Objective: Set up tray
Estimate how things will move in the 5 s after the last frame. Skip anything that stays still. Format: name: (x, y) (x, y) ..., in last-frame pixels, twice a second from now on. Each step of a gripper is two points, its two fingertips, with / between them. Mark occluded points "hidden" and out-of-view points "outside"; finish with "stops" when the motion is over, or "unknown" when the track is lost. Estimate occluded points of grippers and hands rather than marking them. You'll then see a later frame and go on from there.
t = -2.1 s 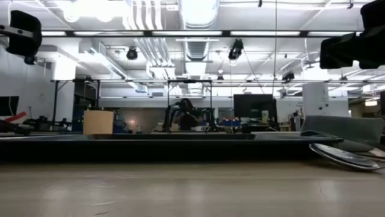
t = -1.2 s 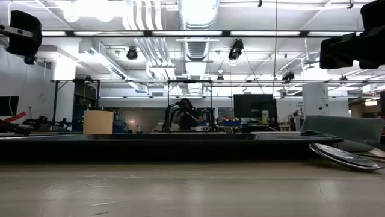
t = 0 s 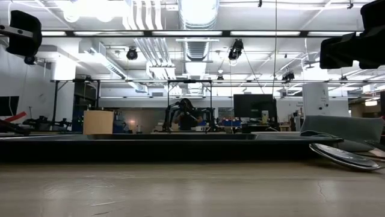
robot's left gripper: outside outside outside outside outside outside outside outside (141, 75)/(143, 74) (120, 74)/(122, 71) (122, 83)/(124, 81)

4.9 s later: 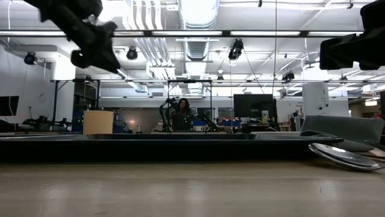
beige mug: (98, 125) (98, 125) (98, 125) (98, 125) (98, 125) (98, 125) (98, 125) (98, 125) (93, 122) (98, 114) (105, 114)
robot's left gripper: (115, 78)/(118, 76) (129, 77)/(132, 76) (102, 75)/(106, 74) (102, 89)/(105, 88) (100, 97)/(103, 96) (98, 103)/(100, 102) (97, 108)/(99, 108) (96, 117)/(98, 117) (92, 118)/(92, 118) (101, 105)/(101, 105) (103, 102)/(103, 102)

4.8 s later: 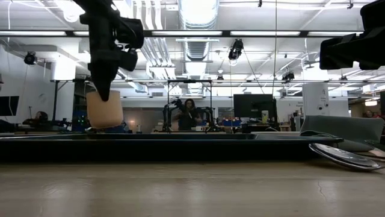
beige mug: (105, 110) (105, 119) (106, 121) stops
robot's left gripper: (102, 102)/(102, 102) (104, 114)/(104, 114) (108, 117)/(108, 117) (107, 117)/(107, 117) (111, 104)/(111, 103) (144, 67)/(145, 65) (149, 45)/(145, 39) outside outside outside outside

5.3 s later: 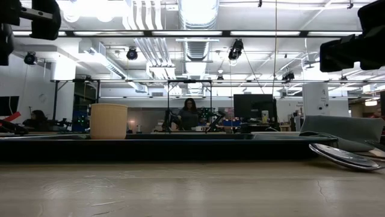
white plate: (278, 137) (278, 137) (278, 137) (278, 137) (278, 137) (278, 137) (278, 137) (278, 137) (279, 137) (277, 132) (265, 126)
robot's right gripper: (332, 50)/(325, 52) (329, 23)/(323, 26) (303, 50)/(300, 53) (301, 64)/(299, 68) (281, 84)/(285, 84) (277, 112)/(281, 111) (280, 134)/(282, 130) (279, 143)/(282, 138) (282, 142)/(283, 141) (280, 139)/(280, 139) (261, 124)/(261, 124)

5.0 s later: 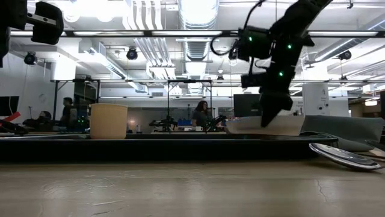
white plate: (265, 126) (239, 118) (213, 123) (185, 128) (155, 127) (135, 122) (117, 117) (113, 114) (110, 113) (107, 111) (102, 107)
robot's right gripper: (261, 124)/(261, 124) (250, 117)/(250, 117) (237, 127)/(237, 127) (215, 132)/(215, 132) (199, 134)/(199, 134) (181, 121)/(181, 121) (172, 118)/(172, 118) (167, 116)/(166, 115) (162, 114)/(162, 114) (160, 114)/(160, 114) (157, 111)/(156, 111)

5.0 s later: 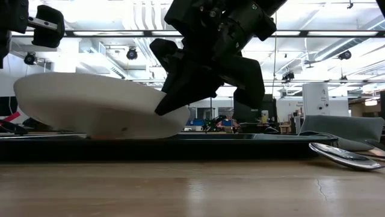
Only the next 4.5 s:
white plate: (102, 107) (99, 113) (105, 123) (112, 142) stops
robot's right gripper: (157, 111)/(156, 111) (153, 108)/(150, 106) (154, 108)/(147, 102) (152, 103)/(142, 96) (152, 102)/(143, 96) (152, 103)/(142, 96) (152, 103)/(143, 96) (164, 105)/(156, 101) (198, 53)/(184, 61) (218, 80)/(204, 86)

